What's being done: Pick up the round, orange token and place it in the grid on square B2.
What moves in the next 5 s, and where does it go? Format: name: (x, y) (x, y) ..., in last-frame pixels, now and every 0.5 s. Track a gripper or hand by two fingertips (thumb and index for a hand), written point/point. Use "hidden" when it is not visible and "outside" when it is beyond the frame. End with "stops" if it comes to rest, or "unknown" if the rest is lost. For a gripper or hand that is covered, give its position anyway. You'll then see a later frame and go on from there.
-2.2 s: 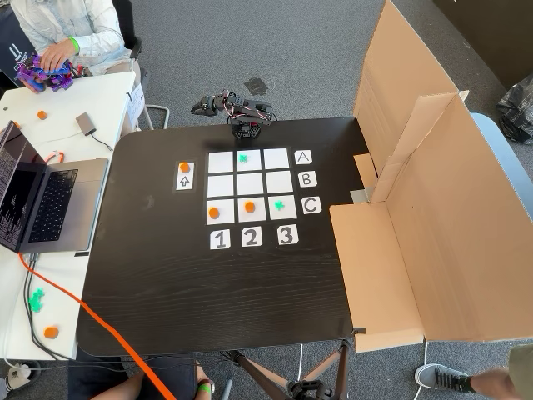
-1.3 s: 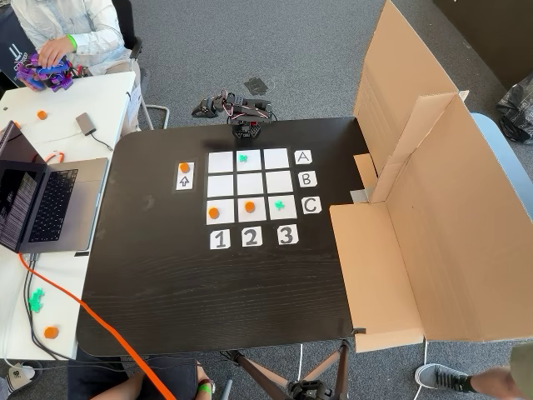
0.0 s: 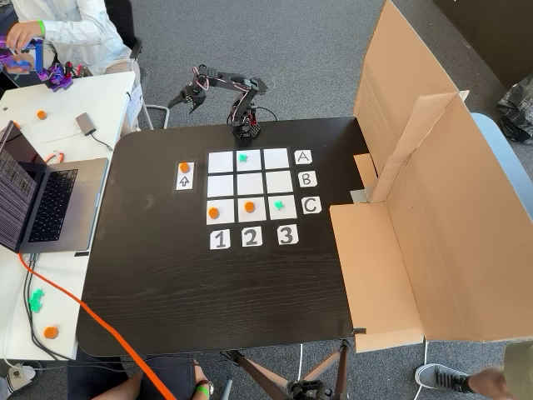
round orange token: (184, 168) (184, 168) (184, 168) (184, 168) (184, 168) (184, 168) (184, 168) (185, 167) (184, 166) (182, 165) (172, 152)
black robot gripper: (168, 107)/(189, 113) (156, 119)/(179, 121) (163, 139)/(182, 135) (170, 158)/(185, 150) (173, 169)/(186, 159) (175, 175)/(187, 164) (178, 179)/(187, 168) (182, 174)/(187, 167) (182, 172)/(187, 167) (180, 171)/(186, 165) (169, 158)/(176, 152)
human hand on the left: (20, 62)/(23, 72) (14, 68)/(10, 80) (13, 74)/(9, 89) (12, 81)/(8, 98) (12, 86)/(8, 104) (13, 89)/(8, 107) (13, 92)/(8, 109) (13, 92)/(9, 109) (13, 91)/(9, 108) (11, 88)/(7, 105) (7, 82)/(3, 95)
human hand on the right: (11, 42)/(7, 47) (3, 50)/(0, 56) (4, 54)/(2, 62) (5, 58)/(5, 68) (5, 62)/(6, 73) (5, 67)/(6, 78) (5, 70)/(7, 81) (5, 70)/(8, 82) (5, 70)/(7, 81) (4, 66)/(5, 77) (3, 57)/(4, 67)

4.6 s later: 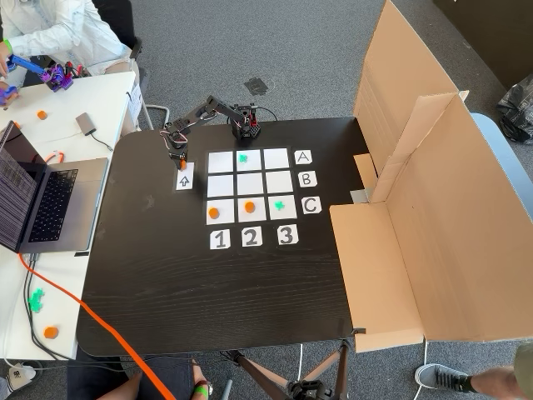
round orange token: (182, 164) (170, 149) (166, 138) (199, 152) (219, 163) (234, 171) (248, 179) stops
black robot gripper: (179, 170)/(185, 164) (167, 155)/(174, 149) (161, 142)/(170, 138) (201, 158)/(203, 151) (223, 169)/(222, 161) (238, 176)/(235, 169) (252, 184)/(249, 177) (249, 182)/(247, 175) (247, 181)/(245, 173) (196, 132)/(200, 130) (183, 107)/(186, 110)
human hand on the left: (10, 88)/(6, 104) (7, 81)/(2, 92) (6, 77)/(2, 87) (25, 81)/(15, 92) (31, 86)/(25, 97) (33, 89)/(33, 102) (35, 93)/(42, 107) (30, 90)/(37, 104) (26, 86)/(32, 101) (14, 78)/(19, 90) (20, 77)/(26, 87)
human hand on the right: (3, 65)/(4, 76) (3, 55)/(4, 65) (3, 49)/(7, 59) (5, 44)/(7, 51) (10, 50)/(11, 58) (15, 59)/(17, 68) (20, 68)/(23, 78) (17, 60)/(22, 70) (14, 53)/(21, 62) (21, 47)/(24, 56) (32, 54)/(32, 63)

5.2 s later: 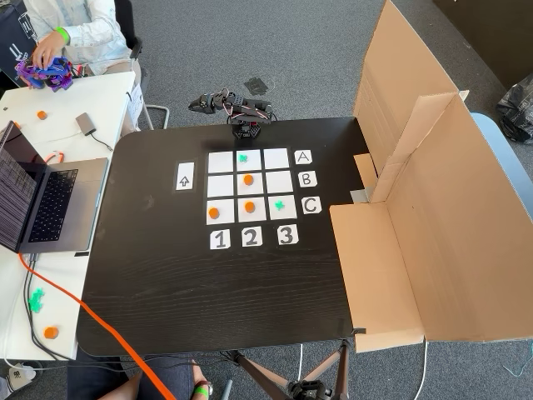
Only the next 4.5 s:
human hand on the left: (26, 78)/(32, 88) (28, 78)/(32, 88) (77, 63)/(87, 75) (85, 63)/(96, 72) (84, 64)/(95, 72) (84, 63)/(95, 72) (89, 56)/(96, 71) (87, 57)/(95, 71) (84, 62)/(93, 72) (82, 65)/(91, 72)
human hand on the right: (36, 57)/(35, 67) (37, 52)/(32, 60) (75, 59)/(67, 68) (81, 62)/(73, 69) (81, 63)/(72, 69) (81, 63)/(72, 69) (81, 61)/(73, 69) (81, 62)/(73, 70) stops

